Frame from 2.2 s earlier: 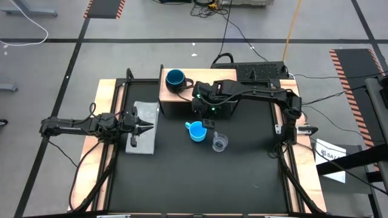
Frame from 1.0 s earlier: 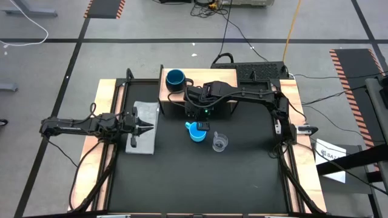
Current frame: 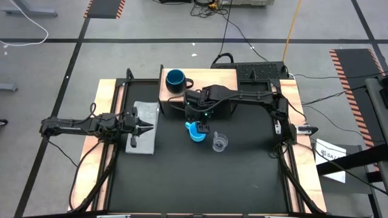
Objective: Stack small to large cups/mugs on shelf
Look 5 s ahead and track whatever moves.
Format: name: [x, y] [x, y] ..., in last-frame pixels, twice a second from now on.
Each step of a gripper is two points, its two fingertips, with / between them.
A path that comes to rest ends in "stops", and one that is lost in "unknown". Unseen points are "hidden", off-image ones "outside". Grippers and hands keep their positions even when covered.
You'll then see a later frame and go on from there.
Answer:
light blue cup: [197, 131] [197, 131] [197, 131] [197, 131] [197, 131] [198, 132] [198, 133] [201, 132] [199, 128] [199, 121] [200, 116]
right gripper: [198, 119]/[198, 126] [198, 121]/[198, 128] [197, 119]/[197, 127] [198, 120]/[198, 128] [198, 121]/[198, 128] [198, 124]/[198, 127] [198, 125]/[198, 127] [201, 124]/[201, 127] [199, 120]/[199, 122] [200, 113]/[200, 115] [201, 107]/[201, 110]

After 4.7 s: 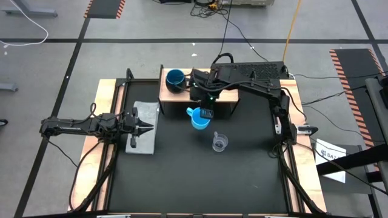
light blue cup: [199, 118] [200, 114] [201, 110] [205, 110] [215, 106] [220, 103] [212, 92] [205, 76] [203, 68] [201, 59] [209, 58]
right gripper: [201, 110]/[200, 112] [202, 105]/[201, 108] [203, 101]/[202, 104] [208, 101]/[206, 103] [220, 97]/[218, 100] [225, 93]/[223, 97] [217, 84]/[216, 87] [211, 69]/[210, 72] [209, 60]/[208, 63] [207, 52]/[206, 55] [215, 50]/[213, 53]

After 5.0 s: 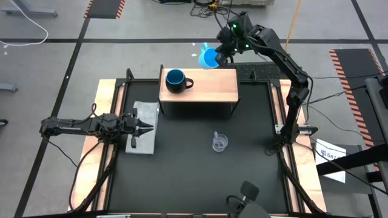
light blue cup: [209, 58] [207, 69] [206, 74] [208, 78] [205, 84] [204, 83] [206, 84] [208, 84] stops
right gripper: [215, 50]/[213, 53] [211, 60]/[210, 63] [210, 65]/[208, 68] [211, 69]/[209, 72] [208, 75]/[207, 78] [207, 73]/[206, 76] [209, 74]/[208, 77] [211, 75]/[210, 78] [214, 74]/[212, 77] [213, 73]/[211, 77] [215, 70]/[211, 75]

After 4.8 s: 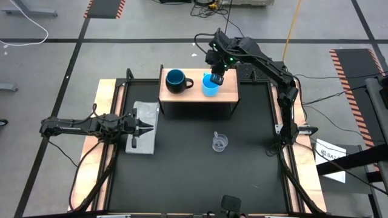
left gripper: [154, 126]/[154, 128] [154, 126]/[154, 128] [154, 126]/[154, 128] [154, 125]/[154, 128] [154, 123]/[154, 126] [155, 117]/[155, 119] [156, 112]/[156, 115] [165, 102]/[165, 104] [186, 83]/[186, 85] [201, 73]/[201, 76] [208, 69]/[206, 71]
right gripper: [214, 71]/[210, 78] [215, 67]/[212, 71] [222, 75]/[219, 78] [231, 91]/[230, 94] [239, 106]/[239, 108] [242, 112]/[242, 114] [242, 115]/[242, 117] stops

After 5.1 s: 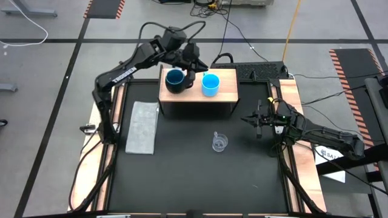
left gripper: [209, 68]/[207, 70] [210, 75]/[207, 78] [211, 78]/[209, 84] [210, 80]/[207, 89] [210, 82]/[206, 92] [210, 82]/[207, 92] [210, 81]/[206, 91] [210, 81]/[206, 91] [208, 85]/[206, 88] [207, 83]/[205, 86] [205, 82]/[203, 85]

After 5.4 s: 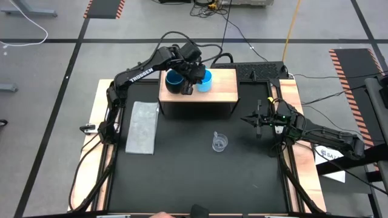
left gripper: [203, 81]/[201, 84] [202, 83]/[201, 86] [202, 84]/[200, 87] [203, 83]/[200, 87] [204, 80]/[200, 88] [203, 78]/[199, 86] [193, 77]/[191, 81] [175, 80]/[174, 83] [158, 80]/[157, 82] [142, 80]/[142, 83] [133, 81]/[133, 84]

